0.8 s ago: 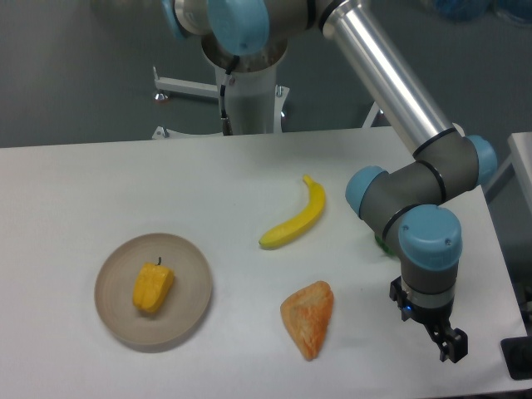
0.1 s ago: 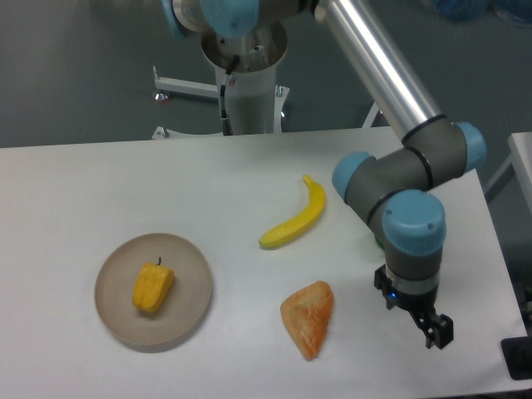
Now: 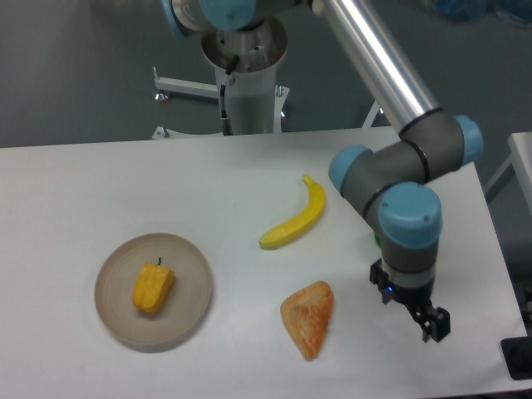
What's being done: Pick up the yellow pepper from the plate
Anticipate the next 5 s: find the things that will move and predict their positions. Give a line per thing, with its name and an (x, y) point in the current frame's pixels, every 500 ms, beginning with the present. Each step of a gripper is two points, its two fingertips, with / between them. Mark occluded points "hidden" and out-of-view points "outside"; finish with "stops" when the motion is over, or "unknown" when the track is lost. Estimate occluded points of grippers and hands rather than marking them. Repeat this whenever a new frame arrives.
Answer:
yellow pepper: (153, 287) (153, 287) (153, 287) (153, 287) (153, 287) (153, 287) (150, 286) (145, 286) (191, 277) (253, 265) (289, 262)
gripper: (428, 338)/(390, 303) (362, 296)/(319, 272) (250, 266)/(204, 252) (188, 264)/(143, 251) (175, 277)/(132, 262) (169, 283)/(127, 268) (167, 282)/(126, 266) (157, 281)/(139, 274) (181, 277)/(164, 270) (267, 261)/(250, 251) (310, 260)/(294, 248)

